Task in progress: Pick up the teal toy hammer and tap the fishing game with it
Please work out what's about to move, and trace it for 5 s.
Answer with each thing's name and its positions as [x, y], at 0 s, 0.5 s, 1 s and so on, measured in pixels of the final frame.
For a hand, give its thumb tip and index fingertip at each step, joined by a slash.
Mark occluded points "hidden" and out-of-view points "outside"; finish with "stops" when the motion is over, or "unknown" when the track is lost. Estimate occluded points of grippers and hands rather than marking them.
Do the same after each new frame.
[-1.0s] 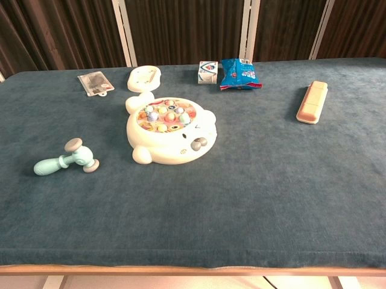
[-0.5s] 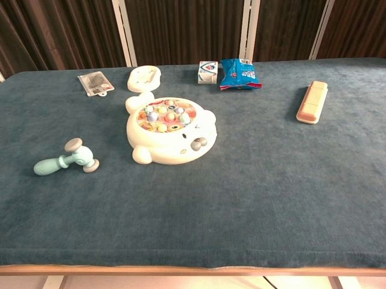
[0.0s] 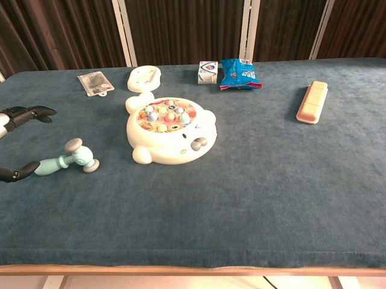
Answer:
teal toy hammer: [69, 160] [69, 160] [69, 160] [69, 160] [70, 159] [71, 159] [73, 158] [72, 148] [68, 125] [95, 101] [122, 102]
left robot hand: [40, 163]/[57, 112] [52, 166]/[64, 131] [58, 170]/[67, 146] [64, 169]/[69, 152] [65, 168]/[70, 153] [67, 168]/[71, 155] [69, 167]/[73, 154] [69, 159]/[71, 145] [64, 137]/[66, 122] [92, 110]/[95, 96] [119, 112]/[122, 97]

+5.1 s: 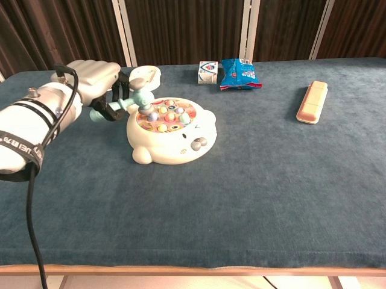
teal toy hammer: [125, 102] [130, 107] [136, 101] [144, 107] [147, 108] [123, 108] [78, 132] [78, 150] [76, 155] [74, 156] [73, 157]
left robot hand: [123, 112]/[126, 98] [128, 117]/[131, 102] [135, 109]/[137, 96] [143, 115]/[145, 102] [145, 116]/[148, 103] [122, 116]/[124, 103] [76, 140]/[79, 128] [75, 159]/[80, 145] [72, 163]/[80, 149] [69, 164]/[82, 146] [62, 165]/[82, 130]

